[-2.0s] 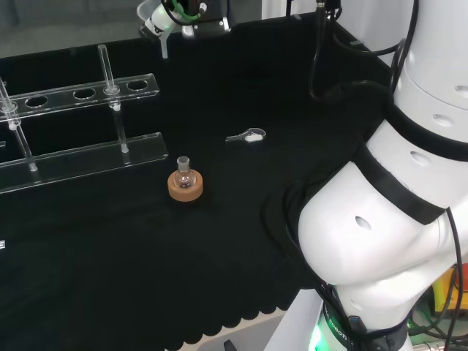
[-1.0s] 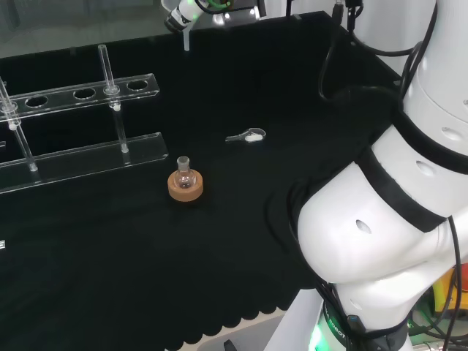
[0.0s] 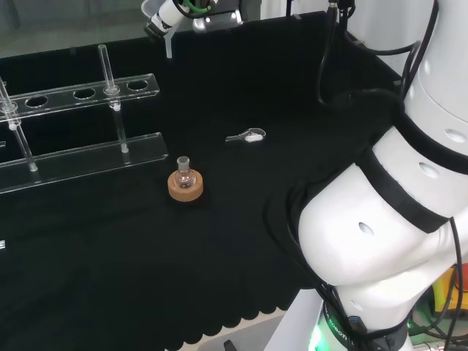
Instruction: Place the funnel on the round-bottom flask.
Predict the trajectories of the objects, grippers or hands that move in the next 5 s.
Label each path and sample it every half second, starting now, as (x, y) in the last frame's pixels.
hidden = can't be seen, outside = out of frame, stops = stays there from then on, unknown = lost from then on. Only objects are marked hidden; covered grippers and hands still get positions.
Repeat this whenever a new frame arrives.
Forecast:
translucent plastic funnel: (162, 20) (164, 25) (165, 31) (166, 42) (171, 62) (166, 82) (159, 96) (158, 107) (163, 113) (168, 117) (172, 120)
robot's hand: (169, 25) (169, 27) (174, 32) (175, 48) (182, 69) (176, 91) (167, 105) (165, 116) (170, 121) (176, 126) (179, 126)

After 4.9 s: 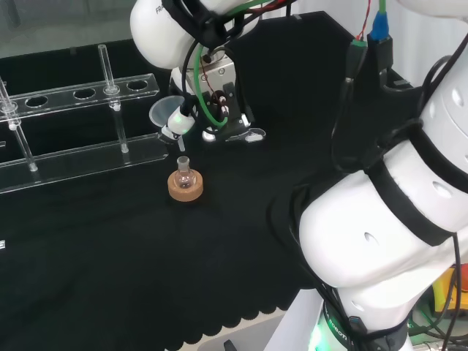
translucent plastic funnel: (172, 120) (174, 118) (175, 120) (174, 124) (173, 128) (174, 129) (175, 131) (178, 133) (184, 133) (185, 134) (183, 137)
robot's hand: (179, 127) (181, 124) (182, 127) (180, 132) (181, 133) (181, 135) (181, 136) (185, 140) (192, 138) (192, 139) (186, 143)

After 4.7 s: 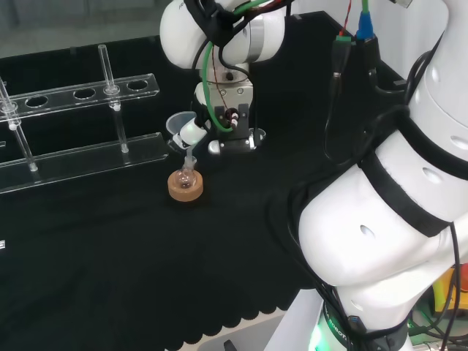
translucent plastic funnel: (184, 135) (181, 138) (178, 141) (175, 145) (175, 147) stops
robot's hand: (191, 141) (184, 145) (182, 148) (182, 151) (179, 154) (180, 155) (180, 156) (181, 156) (182, 159) (181, 159) (183, 150)

